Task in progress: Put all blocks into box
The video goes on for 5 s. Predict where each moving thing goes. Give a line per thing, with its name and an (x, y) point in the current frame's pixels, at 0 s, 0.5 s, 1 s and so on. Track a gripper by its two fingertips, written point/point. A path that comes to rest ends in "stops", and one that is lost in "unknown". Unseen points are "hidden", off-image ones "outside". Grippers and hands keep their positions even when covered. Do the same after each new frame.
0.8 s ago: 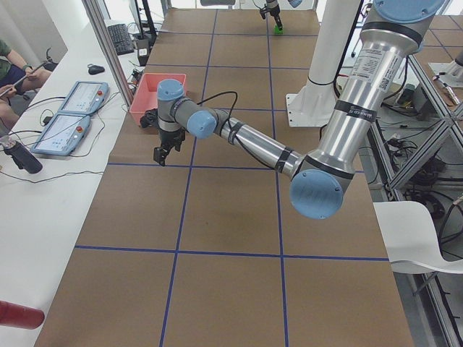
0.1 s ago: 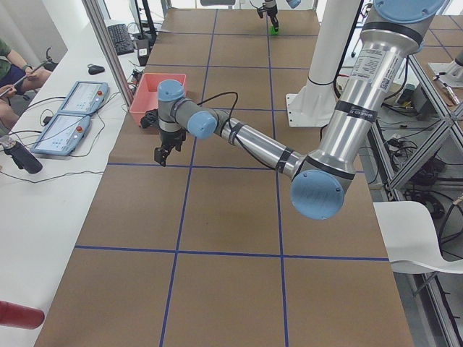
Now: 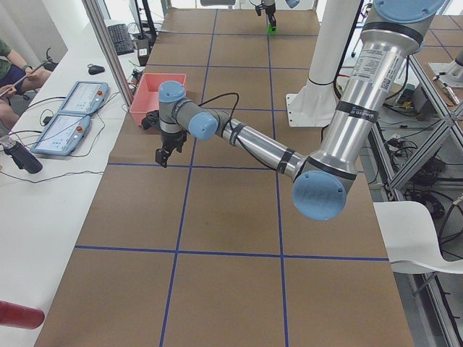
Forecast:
green block: (271, 30) (245, 26) (219, 26) (195, 30) (178, 46) (166, 63) (165, 83) (163, 94) stops
robot's left gripper: (165, 166)/(179, 153) (174, 175)/(188, 161) (177, 194)/(190, 178) (190, 234)/(201, 211) (199, 248)/(209, 224) (203, 251)/(213, 226) (204, 251)/(213, 226) (203, 251)/(213, 226) (203, 252)/(213, 227) (210, 255)/(218, 230) (215, 257)/(224, 231)
robot's right gripper: (274, 29)/(273, 27) (251, 27)/(250, 25) (220, 26)/(220, 24) (195, 29)/(195, 27) (178, 48)/(178, 45) (164, 68)/(165, 64) (160, 80)/(162, 75) (157, 76)/(161, 67) (165, 56)/(168, 47) (181, 35)/(181, 28) (202, 19)/(201, 13)

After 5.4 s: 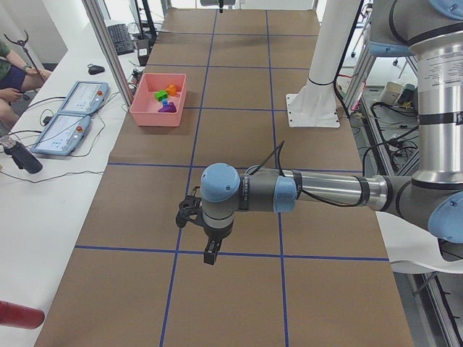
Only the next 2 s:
robot's right gripper: (222, 11)/(221, 5) (240, 7)/(240, 1) stops

